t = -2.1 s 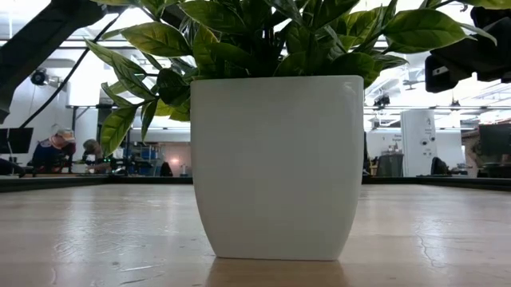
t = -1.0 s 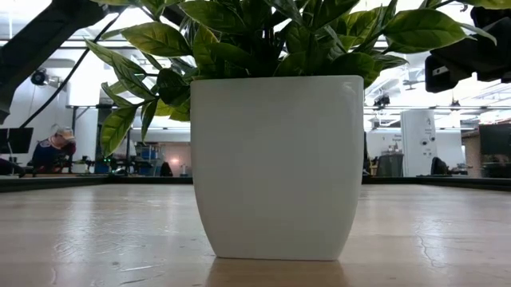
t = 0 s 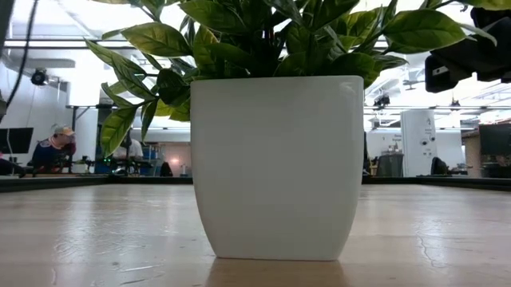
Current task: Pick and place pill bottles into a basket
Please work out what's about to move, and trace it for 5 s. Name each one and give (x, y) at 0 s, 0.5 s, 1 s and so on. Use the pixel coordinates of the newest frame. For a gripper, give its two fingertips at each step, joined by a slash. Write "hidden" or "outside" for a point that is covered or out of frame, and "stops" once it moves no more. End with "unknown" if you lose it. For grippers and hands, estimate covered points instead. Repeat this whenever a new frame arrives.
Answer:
left gripper: outside outside outside (166, 19)/(160, 30) (140, 31)/(133, 46) (120, 54)/(109, 77) (110, 68)/(104, 85) (108, 68)/(103, 87) (109, 75)/(104, 96) stops

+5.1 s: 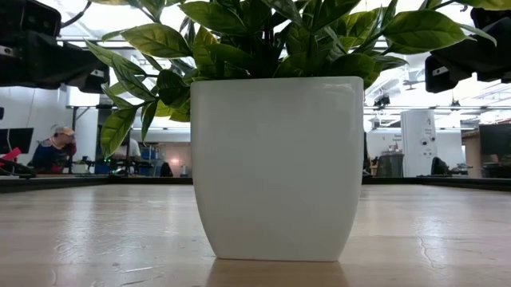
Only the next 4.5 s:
left gripper: (109, 72)/(104, 92) (111, 73)/(105, 92) (113, 76)/(107, 95) (114, 77)/(108, 97) (118, 80)/(109, 100) stops
right gripper: (426, 62)/(429, 89) (426, 62)/(429, 89) (426, 62)/(429, 89) (426, 62)/(429, 89) (426, 62)/(429, 89) (426, 62)/(429, 89) (427, 58)/(427, 84) (431, 48)/(426, 67) (428, 57)/(427, 83) (427, 60)/(428, 87)

